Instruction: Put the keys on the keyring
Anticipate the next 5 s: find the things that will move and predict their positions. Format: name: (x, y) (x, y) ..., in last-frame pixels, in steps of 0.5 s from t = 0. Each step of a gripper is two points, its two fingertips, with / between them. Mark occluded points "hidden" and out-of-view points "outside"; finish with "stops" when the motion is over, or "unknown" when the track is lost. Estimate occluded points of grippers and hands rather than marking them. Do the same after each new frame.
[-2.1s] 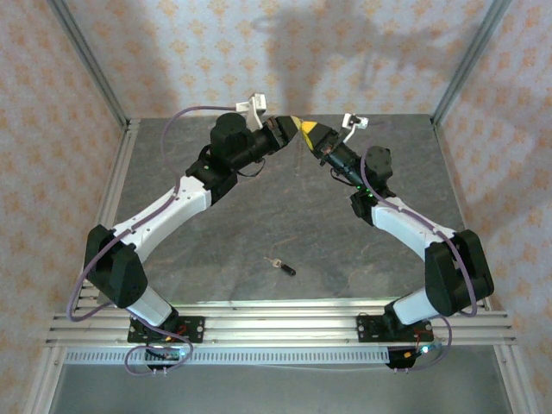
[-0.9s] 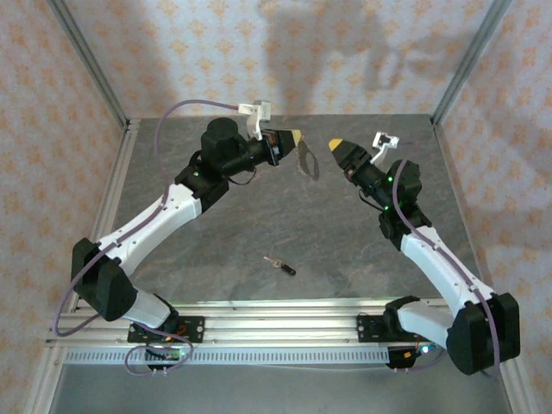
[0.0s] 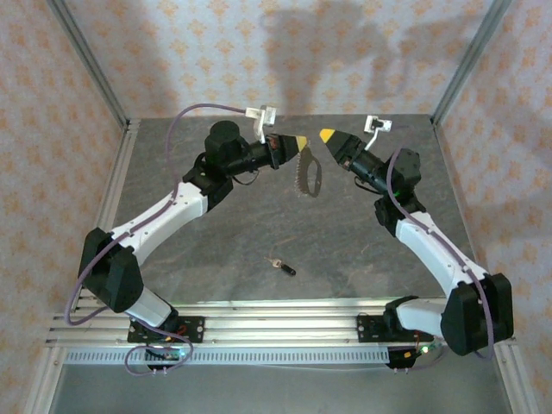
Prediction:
metal plate with keyring: (308, 170) (312, 160) (311, 161) (309, 161) (309, 156) (310, 152) (313, 153) (315, 155) stops
robot's left gripper: (304, 139)/(304, 139) (308, 132)/(308, 132) (308, 130)/(308, 130) (308, 130)/(308, 130) (300, 124)/(306, 123) (299, 126)/(303, 124) (303, 128)/(306, 126) (308, 131)/(310, 130) stops
robot's right gripper: (322, 132)/(324, 135) (318, 126)/(318, 128) (312, 128)/(312, 128) (313, 132)/(313, 132) (315, 131)/(315, 131) (317, 128)/(317, 128) (316, 128)/(316, 128) (316, 128)/(316, 128) (316, 129)/(316, 129) (317, 129)/(317, 129) (333, 123)/(335, 133)

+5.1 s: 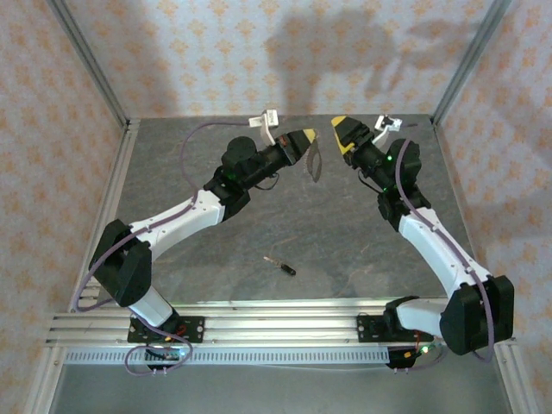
metal plate with keyring: (313, 159) (302, 169) (295, 180) (276, 185) (248, 190) (242, 196) (238, 201) stops
key with black tag: (281, 266) (281, 266) (281, 266) (281, 266) (281, 266) (281, 266) (281, 266) hidden hidden hidden (289, 254)
robot's left gripper: (312, 132)/(312, 132) (300, 149)/(300, 149) (289, 154)/(290, 154) (271, 162)/(271, 162) (240, 169)/(240, 169) (232, 178)/(232, 178) (230, 178)/(230, 178) (227, 178)/(228, 178) stops
robot's right gripper: (334, 121)/(337, 132) (350, 112)/(351, 125) (343, 113)/(343, 127) (326, 123)/(328, 135) (320, 172)/(327, 182) (297, 231)/(309, 235) (285, 257)/(298, 256) (277, 263)/(290, 259) (277, 267)/(288, 263) (286, 261)/(287, 260) (314, 240)/(314, 240)

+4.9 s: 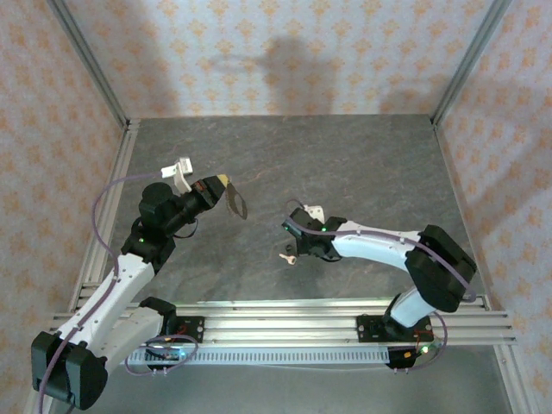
metal plate with keyring: (235, 199) (237, 198) (236, 200) (235, 200) (237, 199) (237, 198) (238, 194) (259, 188) (281, 183) (296, 180) (307, 181)
key with black tag: (289, 254) (289, 254) (289, 254) (289, 254) (286, 255) (284, 255) (312, 222) (319, 193) (320, 173) (322, 167) (326, 165)
robot's left gripper: (225, 178)/(225, 178) (225, 178)/(225, 178) (225, 178)/(225, 178) (226, 178)/(226, 178) (226, 178)/(226, 178) (226, 178)/(226, 178) (229, 172)/(229, 172) (247, 161)/(248, 161) (273, 159)/(274, 159) (305, 158)/(305, 158) (309, 160)/(309, 160)
robot's right gripper: (312, 241)/(312, 241) (305, 249)/(315, 251) (297, 253)/(306, 257) (295, 255)/(303, 259) (295, 256)/(300, 258) (297, 254)/(297, 254) (319, 219)/(319, 219) (328, 181)/(328, 181) (323, 169)/(323, 169) (327, 158)/(327, 158) (333, 160)/(333, 160)

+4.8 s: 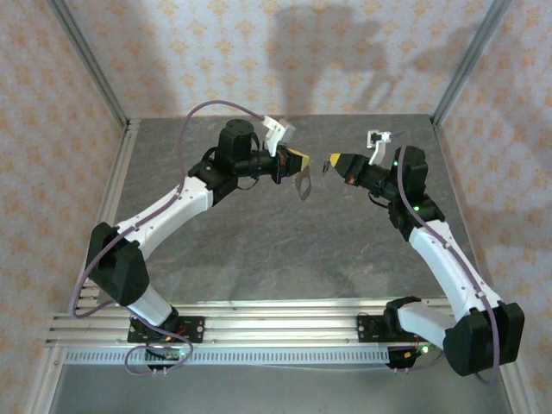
metal plate with keyring: (303, 180) (312, 181) (310, 182) (316, 182) (320, 181) (320, 181) (317, 182) (314, 183) (314, 178) stops
robot's left gripper: (308, 159)/(308, 159) (313, 159)/(313, 159) (317, 157)/(317, 157) (319, 159)/(319, 159) (318, 158)/(318, 158) (318, 158)/(318, 158) (318, 157)/(318, 157) (318, 156)/(318, 156) (318, 152)/(318, 152) stops
robot's right gripper: (333, 157)/(333, 157) (332, 158)/(332, 158) (328, 157)/(328, 157) (325, 156)/(325, 156) (325, 156)/(325, 156) (326, 155)/(326, 155) (326, 156)/(326, 156) (326, 161)/(326, 161) (334, 158)/(344, 162) (321, 163)/(330, 166) (321, 163)/(322, 164)

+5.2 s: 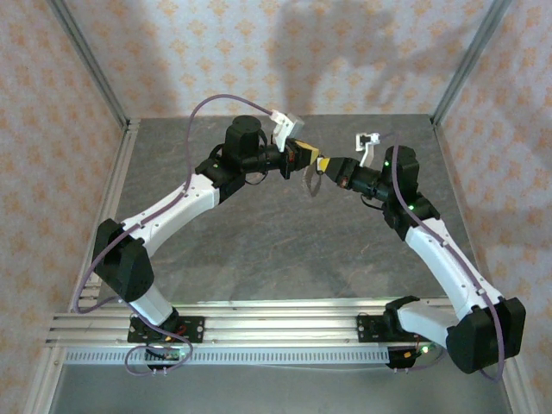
metal plate with keyring: (312, 177) (317, 177) (316, 179) (319, 172) (318, 167) (317, 163) (316, 157) (315, 152) (313, 153) stops
key with black tag: (321, 164) (329, 160) (323, 165) (325, 158) (324, 155) (323, 150) (322, 143) stops
robot's left gripper: (317, 151)/(317, 151) (318, 151)/(318, 152) (319, 152)/(319, 152) (321, 143)/(321, 143) (320, 140)/(320, 140) (318, 133)/(318, 133) (316, 126)/(316, 126) (314, 124)/(314, 124) stops
robot's right gripper: (322, 163)/(322, 163) (332, 160)/(332, 160) (335, 159)/(347, 164) (341, 134)/(344, 138) (327, 139)/(328, 141) (337, 149)/(340, 153) (339, 125)/(342, 132) (325, 119)/(326, 124) (319, 123)/(320, 126) (319, 125)/(319, 128) (320, 130)/(320, 131)

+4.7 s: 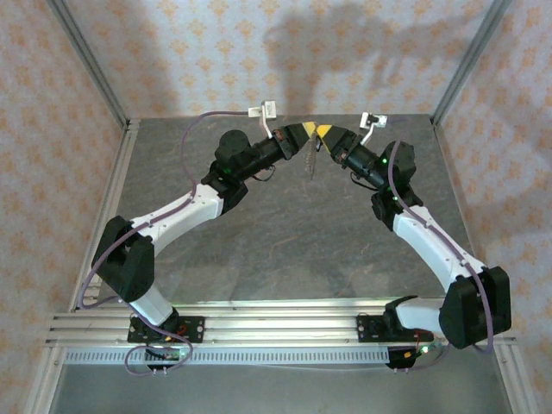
metal plate with keyring: (310, 154) (310, 154) (309, 153) (308, 153) (306, 156) (303, 160) (303, 164) (307, 168) (303, 171) (298, 166) (300, 163)
key with black tag: (318, 142) (318, 143) (317, 143) (317, 143) (318, 149) (319, 154) (319, 158) (318, 159) (316, 160) (313, 159) (311, 157)
robot's left gripper: (312, 124)/(312, 124) (313, 125)/(313, 125) (312, 126)/(312, 126) (313, 128)/(313, 128) (293, 131)/(303, 129) (258, 130)/(284, 127) (245, 137)/(272, 132) (247, 140)/(273, 138) (264, 144)/(283, 145) (283, 144)/(291, 146) (293, 136)/(300, 138)
robot's right gripper: (319, 129)/(319, 130) (320, 130)/(320, 132) (319, 130)/(319, 131) (319, 130)/(319, 130) (318, 136)/(318, 136) (320, 142)/(320, 143) (319, 144)/(319, 144) (318, 148)/(318, 148) (312, 147)/(312, 147) (312, 147)/(312, 147) (308, 144)/(308, 144)

